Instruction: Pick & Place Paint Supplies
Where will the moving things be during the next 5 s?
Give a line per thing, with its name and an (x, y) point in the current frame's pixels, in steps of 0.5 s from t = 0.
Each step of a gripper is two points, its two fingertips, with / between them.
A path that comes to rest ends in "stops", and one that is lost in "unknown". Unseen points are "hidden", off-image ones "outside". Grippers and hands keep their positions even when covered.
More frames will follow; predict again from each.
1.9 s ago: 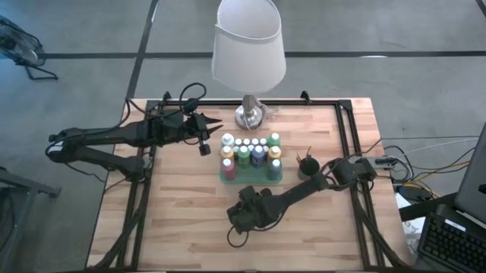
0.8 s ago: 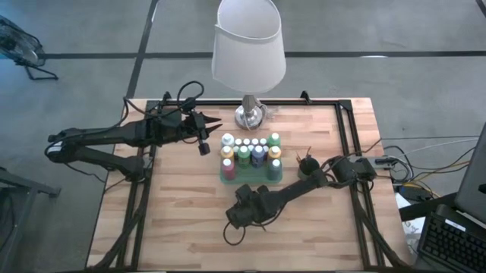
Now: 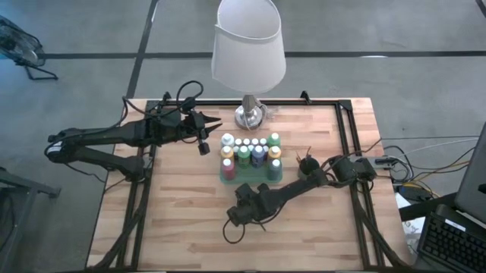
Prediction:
thin paintbrush: (258, 220) (256, 222) (259, 225) (270, 215) (286, 186) (301, 159) (311, 153) (313, 154) (312, 157) (310, 159) (309, 161)
robot's left gripper: (221, 119)/(222, 123) (221, 119)/(222, 123) (221, 119)/(222, 123) (221, 119)/(222, 123) (220, 120)/(222, 124) (220, 121)/(221, 125) (199, 134)/(198, 139) (189, 145)/(188, 150) (193, 153)/(193, 157) (196, 154)/(196, 157) (196, 155)/(196, 158)
robot's right gripper: (242, 205)/(244, 204) (243, 208)/(243, 208) (244, 206)/(244, 206) (254, 207)/(254, 207) (282, 175)/(282, 175) (300, 149)/(300, 149) (312, 140)/(312, 140) (313, 142)/(313, 142) (313, 143)/(313, 143) (311, 146)/(311, 146) (309, 150)/(309, 150)

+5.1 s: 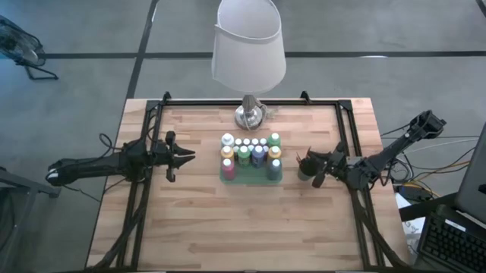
robot's right gripper: (308, 152)/(308, 152) (306, 157)/(307, 155) (305, 154)/(310, 145) (316, 150)/(316, 150) (334, 148)/(334, 148) (347, 140)/(347, 140) (349, 157)/(349, 157) (348, 159)/(348, 159) (335, 164)/(335, 164) (319, 158)/(319, 158) (316, 151)/(316, 151)

